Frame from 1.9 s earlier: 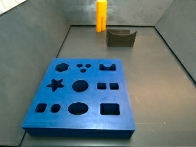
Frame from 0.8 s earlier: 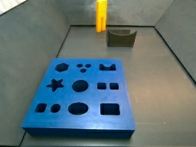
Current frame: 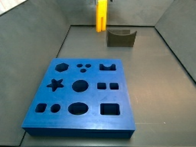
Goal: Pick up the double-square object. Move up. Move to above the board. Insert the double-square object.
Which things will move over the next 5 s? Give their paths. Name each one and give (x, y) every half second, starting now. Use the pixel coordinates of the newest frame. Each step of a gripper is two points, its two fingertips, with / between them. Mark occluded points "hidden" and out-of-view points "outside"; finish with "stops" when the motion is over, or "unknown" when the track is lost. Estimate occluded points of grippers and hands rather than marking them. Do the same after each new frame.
yellow double-square peg: (101, 16) (103, 15) (104, 15) (104, 13) (104, 11) (104, 10) (102, 4) (100, 1) hidden hidden hidden
gripper: (112, 2)/(98, 5) (110, 7)/(98, 10) (107, 8)/(102, 10) (108, 9)/(102, 10) (107, 9)/(101, 10) (108, 3)/(102, 4) outside outside outside outside outside

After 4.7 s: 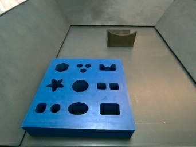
yellow double-square peg: hidden hidden (95, 0) (95, 0) (95, 0) (96, 0) (103, 5) (111, 28) (106, 50) (108, 53) (110, 57)
gripper: outside outside outside outside outside outside outside (124, 13)/(103, 14) (117, 40)/(98, 40) (121, 46)/(102, 46) (123, 48)/(105, 49)

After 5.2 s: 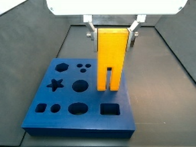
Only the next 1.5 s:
yellow double-square peg: (111, 59) (106, 58) (104, 63) (103, 66)
blue board with shaped holes: (82, 95) (78, 95) stops
gripper: (121, 50)/(103, 50) (115, 49)/(98, 49) (113, 53)/(96, 54) (112, 55)/(95, 56)

